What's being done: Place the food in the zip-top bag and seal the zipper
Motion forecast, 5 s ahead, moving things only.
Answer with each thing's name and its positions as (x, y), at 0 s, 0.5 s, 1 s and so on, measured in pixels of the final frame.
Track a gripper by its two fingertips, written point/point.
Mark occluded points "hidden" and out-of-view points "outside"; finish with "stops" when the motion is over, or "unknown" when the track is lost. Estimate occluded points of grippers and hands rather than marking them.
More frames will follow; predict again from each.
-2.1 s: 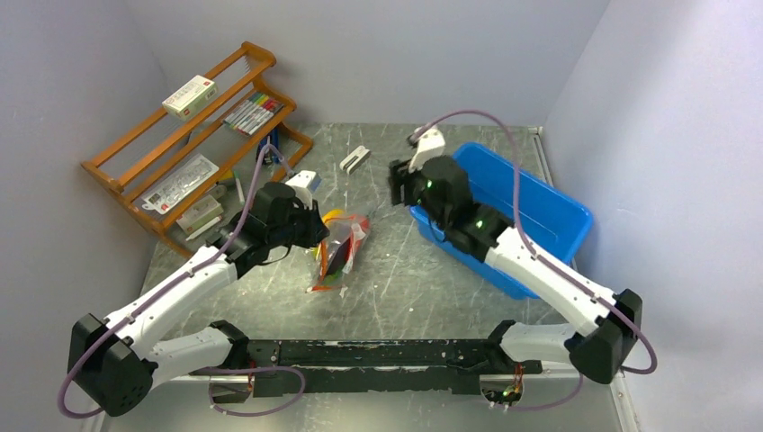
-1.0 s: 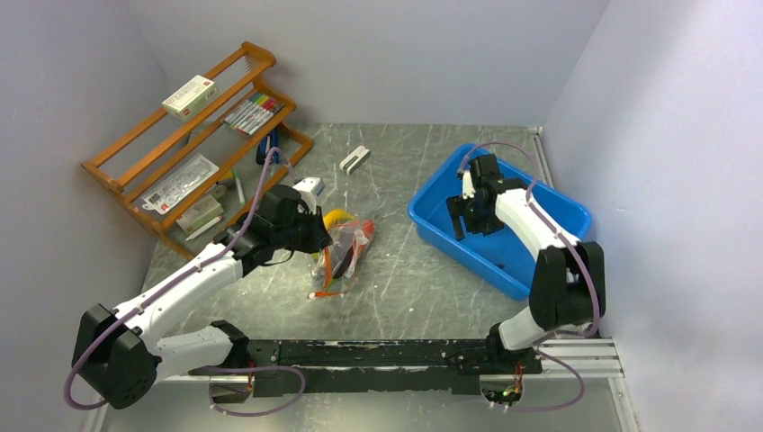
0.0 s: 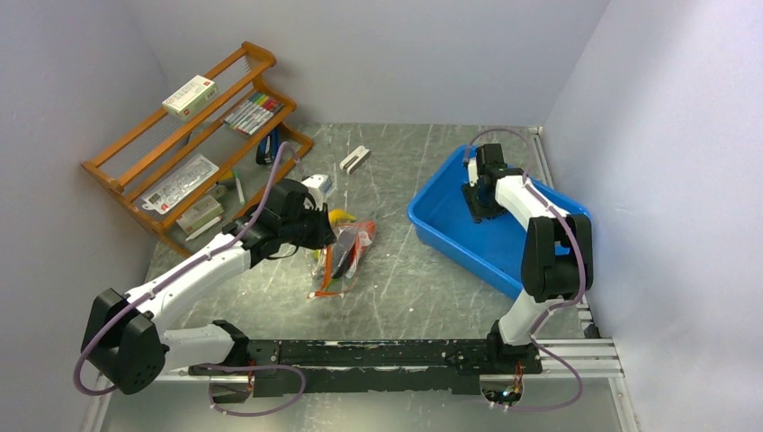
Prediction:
robot's left gripper: (334, 239)/(336, 239) (336, 238)/(338, 238) (337, 237)/(339, 237) (340, 233)/(341, 233) (338, 233)/(340, 233) (338, 232)/(340, 233) (338, 231)/(339, 231) (337, 228)/(338, 229) stops
robot's right gripper: (479, 221)/(491, 216) (461, 217)/(480, 213) (421, 215)/(437, 205) (424, 220)/(433, 216) (425, 186)/(432, 185) (442, 168)/(449, 171) (442, 155)/(458, 161) (463, 152)/(481, 160) (469, 188)/(478, 192) (456, 203)/(467, 209) (451, 210)/(462, 214)

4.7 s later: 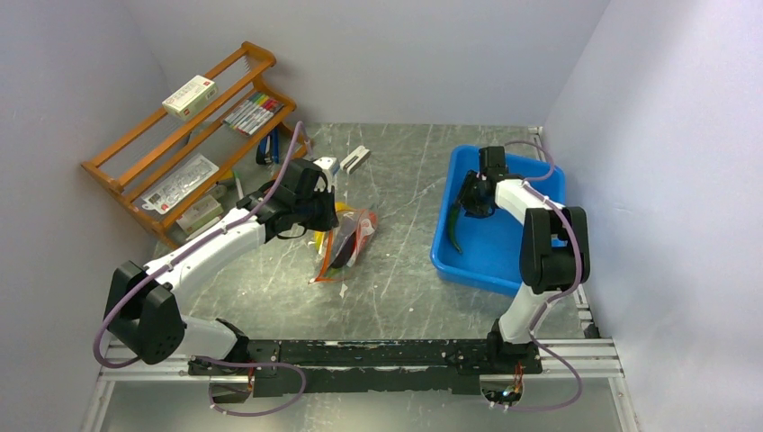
green chili pepper: (453, 228) (458, 225) (462, 209) (430, 198) (373, 221) (337, 249) (322, 256) (322, 255) (334, 252) (340, 249) (341, 247)
yellow banana: (329, 222) (329, 222) (332, 218) (330, 219) (325, 223) (324, 224) (324, 225) (323, 227) (323, 227) (323, 230) (318, 234)
purple eggplant: (343, 248) (342, 247) (343, 248) (342, 246) (337, 242) stops
robot's right gripper: (454, 207)/(465, 213) (454, 211)/(463, 214) (463, 190)/(472, 192) (425, 164)/(435, 162) (364, 216)/(369, 206) (327, 259)/(326, 247) (313, 262)/(311, 250) (322, 258)/(319, 247) (334, 250)/(332, 239) (336, 245)/(333, 233) (342, 239)/(340, 224)

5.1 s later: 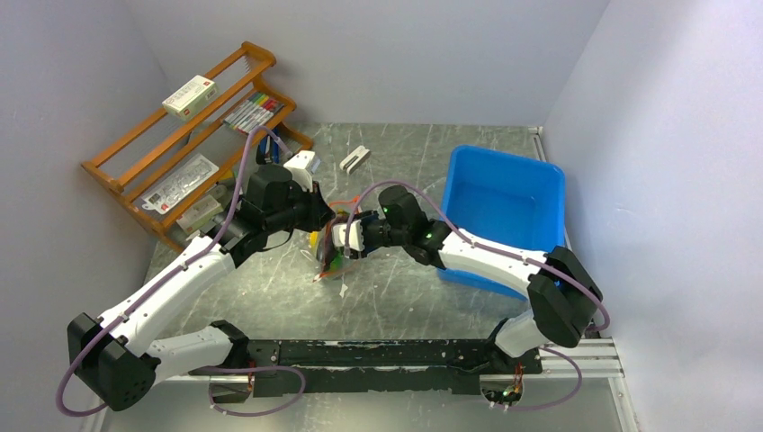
clear zip-top bag with orange zipper: (336, 239) (336, 238) (335, 237) (336, 237) (335, 237) (338, 236) (344, 236) (352, 245) (351, 265) (343, 270) (340, 282)
green chili pepper: (341, 246) (343, 241) (345, 236) (347, 234) (349, 234) (350, 236) (352, 243) (357, 257) (358, 272) (351, 272) (361, 280)
yellow banana: (317, 235) (316, 236) (315, 236) (316, 237) (316, 237) (319, 242) (328, 255) (344, 278) (356, 302) (353, 303) (374, 304)
purple eggplant: (333, 239) (333, 239) (334, 239) (335, 239) (337, 239) (339, 241) (344, 246) (351, 262) (355, 283) (353, 285) (359, 288)
orange carrot: (354, 222) (354, 222) (353, 222) (353, 222) (353, 221) (353, 221) hidden hidden hidden hidden (345, 296)
green cucumber: (335, 260) (336, 259) (336, 258) (337, 258) hidden hidden hidden hidden (345, 272) (332, 268) (333, 293)
robot's left gripper: (333, 214)/(334, 214) (333, 214)/(335, 214) (336, 211)/(338, 211) (338, 211)/(339, 211) (340, 211)/(341, 212) (341, 210)/(342, 210) (330, 203)/(344, 205) (310, 188)/(323, 203) (331, 228)/(334, 257) (333, 241)/(333, 272) (341, 229)/(339, 270)
robot's right gripper: (343, 239)/(341, 224) (343, 218)/(349, 209) (354, 242)/(362, 242) (323, 274)/(339, 279) (320, 267)/(334, 277) (327, 270)/(330, 273) (347, 268)/(349, 267) (353, 241)/(354, 238) (353, 255)/(353, 252) (368, 266)/(368, 262) (356, 250)/(355, 247)

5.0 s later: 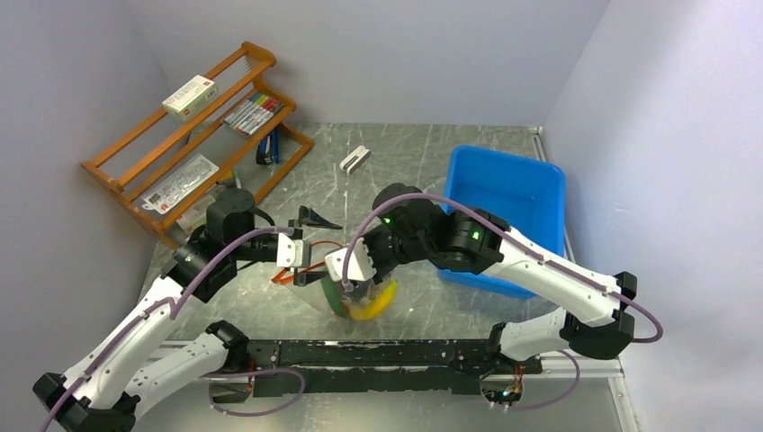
clear zip-top bag with orange zipper: (340, 283) (335, 284) (330, 284) (330, 284) (329, 285) (326, 286) (325, 287) (324, 286) stops
green chili pepper: (362, 280) (357, 276) (353, 271) (350, 272) (347, 273) (345, 274) (345, 275) (346, 276) (344, 272) stops
yellow banana: (376, 304) (365, 304) (358, 304) (357, 305) (355, 306) (348, 308) stops
purple eggplant: (360, 289) (355, 287) (352, 285) (350, 286) (348, 288) (342, 289) (342, 290) (343, 290) (342, 287) stops
orange carrot: (345, 296) (337, 294) (330, 290) (328, 290) (325, 290) (317, 292) (317, 292) (319, 289) stops
green cucumber: (334, 296) (329, 292) (323, 288) (321, 288) (319, 290) (314, 294) (312, 292) (309, 289) (309, 286) stops
robot's left gripper: (342, 229)/(339, 270) (345, 253)/(345, 256) (342, 257)/(341, 260) (342, 257)/(341, 260) (340, 259)/(340, 262) (339, 261)/(339, 263) (338, 261)/(338, 264) (339, 236)/(339, 264) (346, 240)/(346, 258) stops
robot's right gripper: (355, 252)/(354, 248) (352, 256)/(350, 253) (358, 278)/(363, 248) (363, 262)/(373, 238) (352, 275)/(356, 253) (356, 272)/(359, 259) (356, 267)/(356, 265) (353, 261)/(354, 259) (347, 257)/(347, 256) stops

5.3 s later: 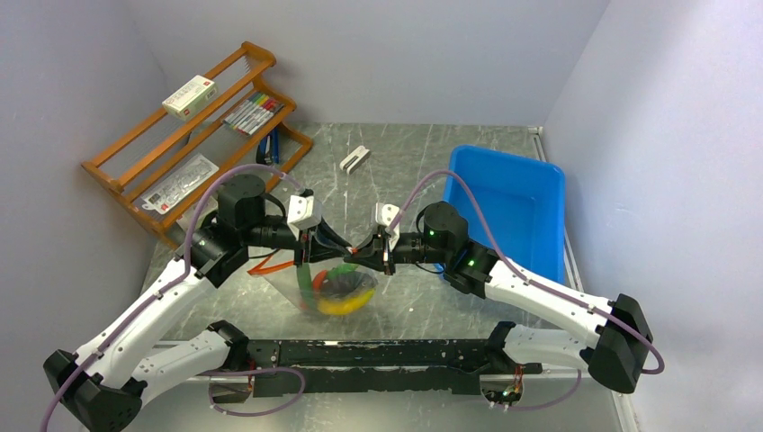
clear zip-top bag with orange zipper: (322, 280) (322, 280) (322, 282) (323, 282) (326, 282) (331, 282) (335, 281) (338, 279) (351, 274) stops
green chili pepper: (342, 270) (341, 270) (345, 272) (343, 273) (346, 272) (350, 271) (352, 273) (354, 270) (367, 263) stops
yellow banana: (346, 304) (345, 304) (346, 308) (345, 307) (348, 306) (356, 306) (357, 304) (361, 302) (375, 299) (372, 295) (366, 295)
purple eggplant: (341, 284) (340, 284) (343, 288) (343, 286) (347, 286) (353, 286) (356, 286) (360, 284) (373, 280) stops
orange carrot: (317, 284) (317, 284) (318, 285) (318, 285) (322, 284) (327, 287) (331, 288) (335, 288) (346, 283) (342, 281) (337, 284)
green cucumber: (305, 282) (304, 282) (308, 283) (305, 284) (309, 285) (316, 285) (321, 289) (324, 285) (337, 281) (337, 278) (332, 283)
robot's left gripper: (350, 249)/(350, 252) (349, 252)/(349, 255) (346, 253)/(346, 255) (345, 251)/(345, 254) (345, 252)/(345, 254) (341, 251)/(341, 254) (340, 253)/(340, 256) (340, 252)/(340, 255) (336, 249)/(336, 252) (321, 249)/(321, 252) (318, 252)/(319, 255)
robot's right gripper: (344, 258)/(344, 257) (344, 258)/(344, 257) (349, 260)/(349, 259) (348, 263)/(349, 256) (347, 259)/(347, 258) (356, 257)/(356, 256) (348, 264)/(350, 253) (356, 252)/(356, 251) (369, 243)/(369, 242) (379, 236)/(380, 235) (383, 239)/(387, 231)

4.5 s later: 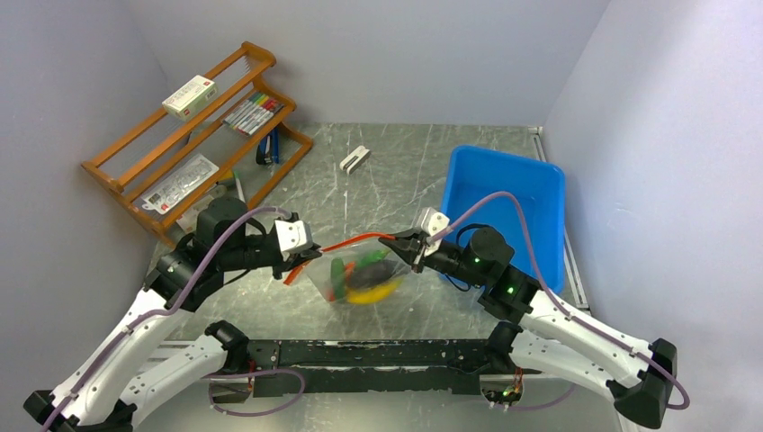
clear zip-top bag with orange zipper: (352, 268) (350, 269) (339, 276) (337, 279) (350, 284) (360, 278) (362, 277) (352, 279) (352, 268) (347, 274) (346, 272)
green chili pepper: (370, 258) (365, 259) (340, 268) (337, 272) (360, 278) (368, 272) (371, 270) (369, 272) (372, 260) stops
yellow banana: (372, 295) (365, 295) (345, 298) (341, 300) (361, 310) (368, 303) (371, 300) (361, 305) (361, 295) (355, 299) (343, 303)
purple eggplant: (373, 276) (369, 275) (356, 281) (356, 284) (373, 292) (382, 288) (386, 285) (375, 286) (374, 276) (373, 286) (362, 278)
orange carrot: (342, 280) (336, 285) (315, 292) (310, 291) (325, 297) (336, 288) (338, 284) (331, 293) (330, 282) (325, 282) (319, 277)
green cucumber: (337, 278) (332, 283) (328, 286) (328, 286) (342, 292) (354, 286) (355, 283) (348, 290) (347, 280) (344, 283) (333, 276)
robot's left gripper: (320, 249)/(321, 252) (318, 252)/(319, 255) (320, 254)/(321, 257) (320, 255)/(321, 258) (319, 256)/(319, 259) (315, 256)/(316, 259) (312, 251)/(312, 254) (305, 252)/(305, 255) (302, 237)/(303, 239) (289, 239)/(290, 242) (309, 229)/(311, 231)
robot's right gripper: (380, 236)/(380, 235) (381, 241)/(387, 230) (353, 265)/(357, 242) (336, 262)/(337, 261) (352, 257)/(352, 256) (364, 253)/(364, 252) (372, 251)/(372, 250) (381, 259)/(385, 246) (388, 240)/(388, 239) (382, 258)/(382, 257) (381, 244)/(381, 243)

